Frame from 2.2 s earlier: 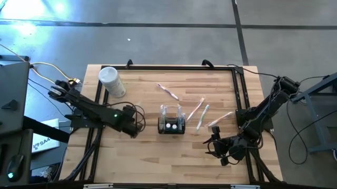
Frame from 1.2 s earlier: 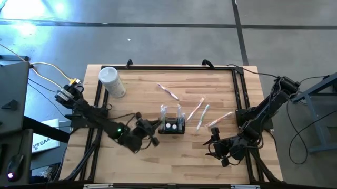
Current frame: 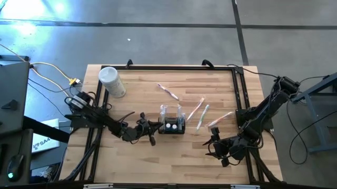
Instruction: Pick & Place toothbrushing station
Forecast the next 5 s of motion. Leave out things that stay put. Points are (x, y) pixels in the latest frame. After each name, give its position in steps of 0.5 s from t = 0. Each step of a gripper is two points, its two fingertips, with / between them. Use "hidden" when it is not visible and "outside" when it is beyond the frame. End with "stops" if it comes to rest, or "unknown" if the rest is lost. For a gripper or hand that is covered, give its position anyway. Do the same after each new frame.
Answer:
robot's left gripper: (163, 123)/(163, 124) (163, 125)/(163, 126) (164, 126)/(164, 126) (163, 125)/(164, 128) (163, 125)/(164, 128) (163, 124)/(165, 128) (163, 124)/(165, 127) (153, 118)/(155, 122) (150, 121)/(152, 125) (144, 115)/(147, 118) (140, 96)/(141, 98)
robot's right gripper: (205, 154)/(203, 145) (205, 154)/(203, 145) (205, 154)/(203, 145) (205, 154)/(203, 145) (205, 154)/(203, 145) (205, 154)/(203, 145) (205, 154)/(203, 145) (206, 154)/(203, 145) (212, 131)/(215, 125) (220, 129)/(226, 126) (221, 118)/(228, 119)

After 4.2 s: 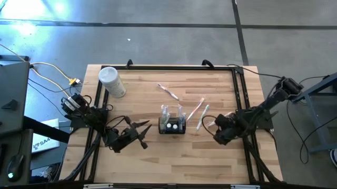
wrapped orange toothbrush: (220, 119) (220, 119) (220, 119) (220, 119) (219, 117) (218, 114) (221, 113) (212, 113) (203, 112) (194, 115) (185, 118)
robot's left gripper: (150, 121)/(152, 124) (141, 110)/(143, 113) (142, 90)/(143, 90) (147, 83)/(147, 84) (149, 87)/(149, 87) (150, 89)/(150, 89) (149, 90)/(150, 91) (152, 94)/(152, 94) (153, 102)/(153, 103) (154, 106)/(155, 106) (154, 106)/(154, 107)
robot's right gripper: (217, 131)/(222, 125) (227, 123)/(234, 122) (220, 115)/(227, 117) (219, 118)/(225, 121) (217, 116)/(223, 118) (218, 110)/(224, 111) (221, 112)/(222, 111) (218, 111)/(218, 111) (203, 112)/(203, 112) (192, 120)/(192, 120) (183, 121)/(183, 120)

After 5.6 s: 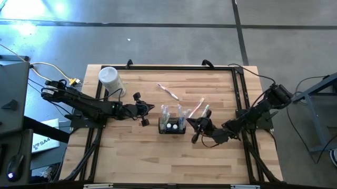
wrapped green toothbrush: (203, 118) (203, 118) (203, 118) (203, 118) (203, 118) (203, 118) (203, 118) (203, 118) (203, 117) (207, 115) (210, 113)
robot's right gripper: (187, 119)/(187, 119) (182, 124)/(182, 124) (181, 125)/(181, 125) (179, 127)/(180, 124) (187, 129)/(189, 122) (201, 122)/(204, 118) (202, 117)/(208, 116) (201, 114)/(208, 115) (203, 115)/(209, 115) (208, 115)/(209, 115) (210, 110)/(210, 110)

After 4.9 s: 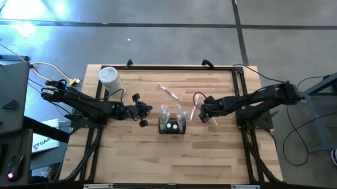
wrapped green toothbrush: (210, 113) (204, 114) (192, 118) (183, 119) (183, 118) (183, 120) (181, 120) (183, 119) stops
robot's left gripper: (153, 107)/(153, 108) (153, 107)/(153, 108) (153, 107)/(153, 108) (154, 107)/(154, 108) (154, 107)/(154, 108) (154, 108)/(154, 108) (154, 115)/(154, 115) (154, 114)/(154, 114) stops
robot's right gripper: (209, 110)/(209, 110) (204, 111)/(204, 111) (194, 121)/(194, 121) (180, 119)/(180, 119) (185, 120)/(185, 119) (184, 123)/(184, 122) (180, 121)/(180, 121) (184, 119)/(184, 118) (184, 119)/(184, 119) (184, 123)/(184, 123) (184, 126)/(185, 121)

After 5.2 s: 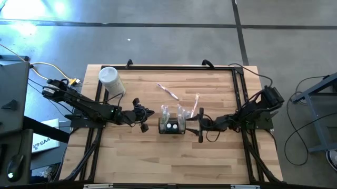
robot's right gripper: (184, 128)/(185, 121) (188, 132)/(189, 124) (194, 113)/(199, 107) (199, 106)/(205, 101) (192, 107)/(196, 104) (195, 101)/(199, 99) (196, 102)/(201, 100) (195, 102)/(200, 101) (190, 104)/(196, 102) (195, 104)/(196, 104) (199, 104)/(199, 104)

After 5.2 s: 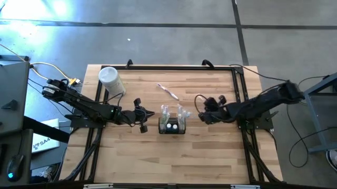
wrapped orange toothbrush: hidden hidden hidden (201, 122) (196, 127) (190, 132) (187, 134) (187, 133) (186, 133) (186, 134) (185, 136)
robot's left gripper: (155, 113)/(155, 113) (159, 119)/(159, 120) (156, 133)/(155, 134) (154, 133)/(153, 138) (164, 135)/(161, 146) (180, 129)/(179, 140) (186, 131)/(184, 142) (189, 131)/(188, 142) (189, 131)/(188, 141) (188, 135)/(188, 136) (188, 136)/(188, 137)
robot's right gripper: (204, 103)/(204, 102) (207, 108)/(207, 108) (205, 117)/(205, 117) (202, 125)/(202, 125) (192, 131)/(192, 131) (189, 135)/(189, 134) (189, 134)/(189, 134) (188, 133)/(188, 133) (188, 133)/(188, 133) (188, 133)/(188, 133) (189, 133)/(189, 130)

